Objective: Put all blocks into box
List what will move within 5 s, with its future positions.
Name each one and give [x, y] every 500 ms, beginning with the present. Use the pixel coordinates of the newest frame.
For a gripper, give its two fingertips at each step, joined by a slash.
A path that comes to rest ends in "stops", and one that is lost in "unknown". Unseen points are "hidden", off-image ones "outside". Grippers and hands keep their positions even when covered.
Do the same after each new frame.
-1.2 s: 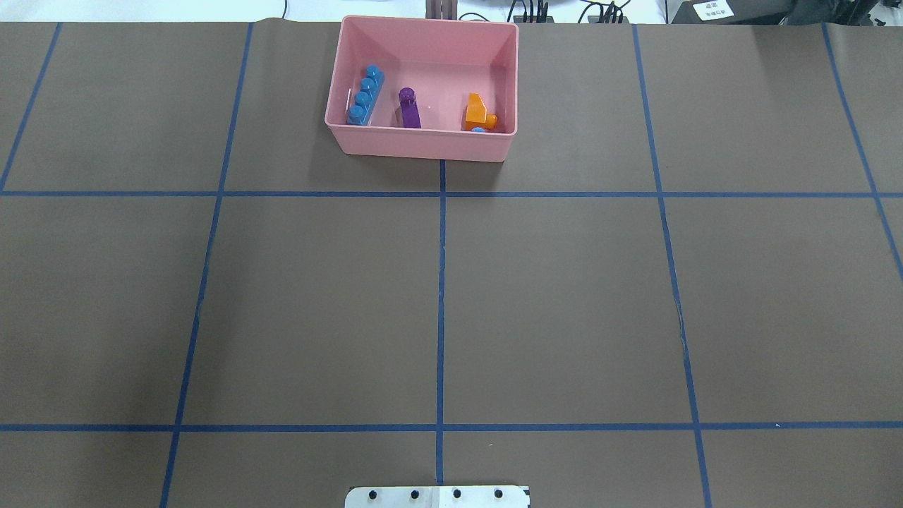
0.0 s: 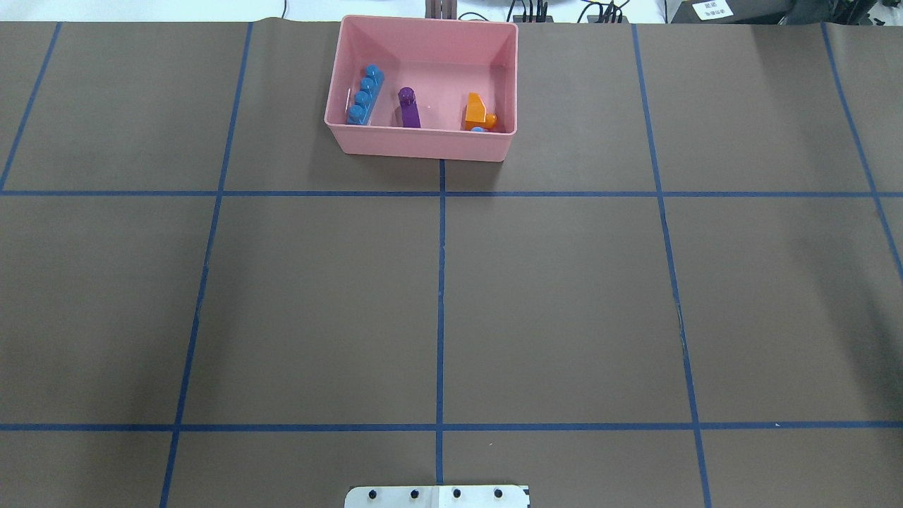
green block: hidden hidden [628, 89] [521, 71] [432, 59] [440, 82] [448, 105] [456, 126] stops
robot's right gripper: outside [801, 114]/[820, 113] [613, 77]/[634, 79] [494, 49]/[514, 52] [420, 62]/[439, 66] [401, 86]/[423, 90] [412, 61]/[463, 65] [478, 39]/[533, 38] [611, 39]/[665, 36] [793, 104]/[843, 93] outside

